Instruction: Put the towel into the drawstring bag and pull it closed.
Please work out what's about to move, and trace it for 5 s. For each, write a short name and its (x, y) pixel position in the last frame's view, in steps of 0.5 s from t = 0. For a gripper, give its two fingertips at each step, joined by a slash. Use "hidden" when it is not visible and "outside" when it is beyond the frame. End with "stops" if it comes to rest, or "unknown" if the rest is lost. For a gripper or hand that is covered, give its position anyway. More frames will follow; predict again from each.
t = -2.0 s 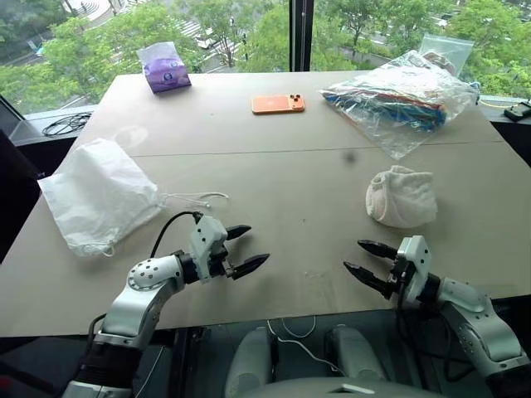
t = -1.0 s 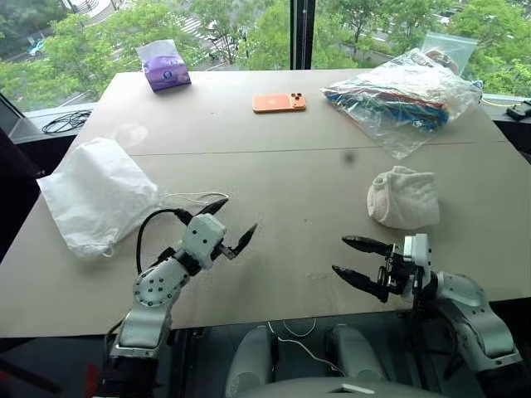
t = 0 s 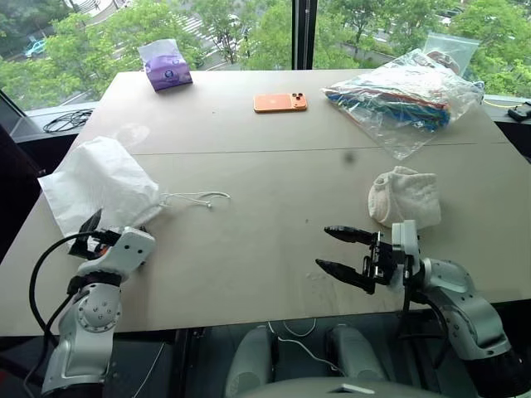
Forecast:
white drawstring bag: (100, 196) (140, 158) (179, 120) (217, 91) (246, 112) (255, 131) (264, 140) (276, 144) (288, 146) (297, 142) (291, 120)
beige towel: (403, 198) (403, 198) (403, 198) (403, 198) (403, 198) (393, 194) (377, 204) (355, 221) (321, 208) (307, 186) (311, 176)
left gripper: (102, 208)/(143, 226) (128, 167)/(155, 180) (153, 126)/(167, 134) (180, 87)/(184, 90) (216, 98)/(219, 101) (235, 120)/(238, 123) (251, 132)/(254, 135) (270, 143)/(271, 145) (281, 155)/(283, 158) (285, 161)/(286, 165) (294, 173)/(295, 176)
right gripper: (324, 229)/(315, 260) (357, 210)/(341, 238) (390, 190)/(367, 216) (434, 175)/(401, 197) (425, 197)/(399, 206) (395, 198)/(381, 205) (378, 207)/(371, 214) (363, 222)/(360, 230) (334, 208)/(331, 216) (318, 185)/(315, 191) (318, 175)/(314, 181)

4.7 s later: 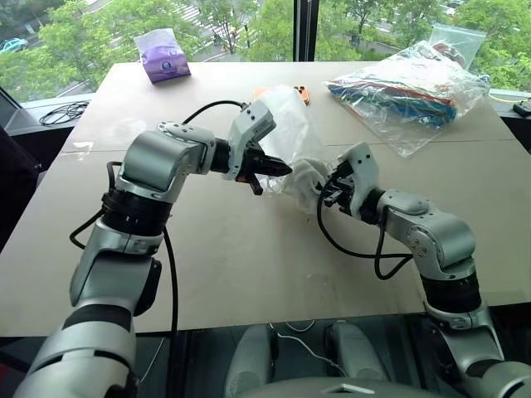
white drawstring bag: (289, 139) (292, 107) (301, 81) (311, 100) (305, 133) (302, 138) (299, 126) (297, 101) (297, 100) (294, 140) (298, 158)
beige towel: (307, 183) (313, 171) (321, 158) (320, 157) (310, 165) (308, 166) (306, 160) (308, 139) (308, 118) (300, 142) (305, 166)
left gripper: (290, 168)/(292, 172) (296, 176)/(298, 179) (305, 179)/(306, 182) (316, 155)/(318, 158) (316, 137)/(317, 140) (312, 145)/(313, 147) (312, 148)/(314, 151) (309, 155)/(310, 157) (307, 158)/(308, 161) (310, 148)/(311, 150) (306, 145)/(307, 148)
right gripper: (317, 181)/(314, 187) (318, 172)/(315, 177) (324, 162)/(319, 167) (328, 149)/(323, 153) (309, 143)/(306, 147) (311, 167)/(298, 178) (317, 168)/(303, 179) (322, 148)/(315, 154) (335, 133)/(326, 140) (328, 154)/(309, 160) (357, 176)/(333, 186)

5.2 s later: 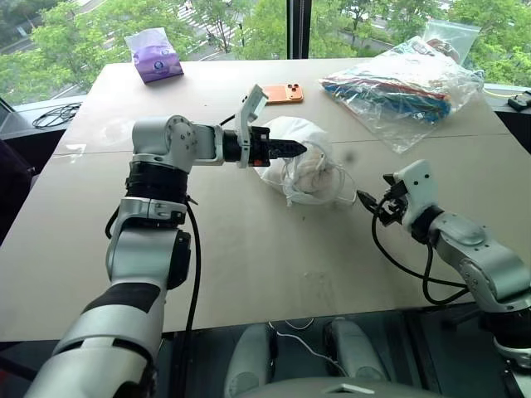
white drawstring bag: (300, 159) (300, 159) (308, 156) (316, 153) (319, 151) (319, 152) (319, 152) (317, 154) (321, 149) stops
beige towel: (309, 169) (308, 168) (315, 167) (324, 164) (327, 163) (325, 164) (324, 164) (321, 166) (326, 161) stops
left gripper: (306, 148)/(307, 150) (308, 148)/(309, 151) (311, 153)/(312, 156) (317, 159)/(318, 161) (317, 157)/(317, 160) (315, 155)/(316, 158) (313, 153)/(314, 155) (318, 157)/(319, 159) (325, 145)/(326, 147) stops
right gripper: (383, 176)/(357, 191) (380, 162)/(367, 170) (404, 151)/(399, 153) (420, 133)/(415, 135) (383, 210)/(370, 231) (383, 191)/(368, 206) (383, 172)/(365, 182) (446, 133)/(431, 133) (414, 171)/(406, 169) (399, 187)/(380, 198) (382, 184)/(362, 199)

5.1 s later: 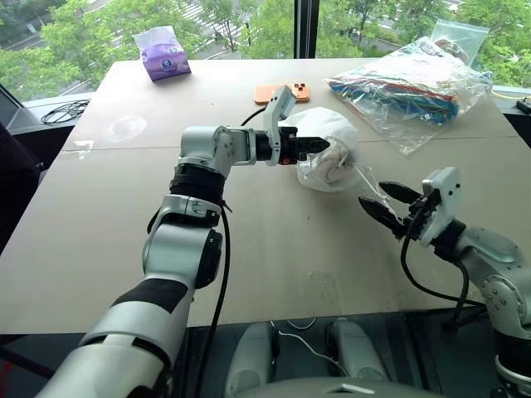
white drawstring bag: (324, 148) (324, 149) (324, 150) (321, 151) (319, 151) (322, 152) (326, 149) (324, 149) (321, 143) (310, 147) (312, 148)
beige towel: (329, 161) (328, 162) (328, 163) (326, 163) (326, 163) (328, 163) (334, 161) (330, 160) (328, 147) (315, 152) (317, 153)
left gripper: (329, 143)/(330, 146) (329, 144)/(330, 147) (329, 145)/(329, 148) (306, 117)/(313, 124) (287, 143)/(295, 147) (263, 156)/(278, 165) (289, 167)/(302, 178) (290, 167)/(293, 169) (197, 122)/(201, 124) (222, 147)/(225, 150) (174, 143)/(206, 158)
right gripper: (378, 183)/(358, 197) (382, 177)/(369, 187) (392, 161)/(387, 164) (416, 149)/(412, 152) (417, 152)/(413, 154) (415, 155)/(412, 158) (414, 154)/(410, 157) (417, 155)/(413, 158) (493, 144)/(489, 147) (440, 163)/(426, 165) (425, 216)/(411, 234)

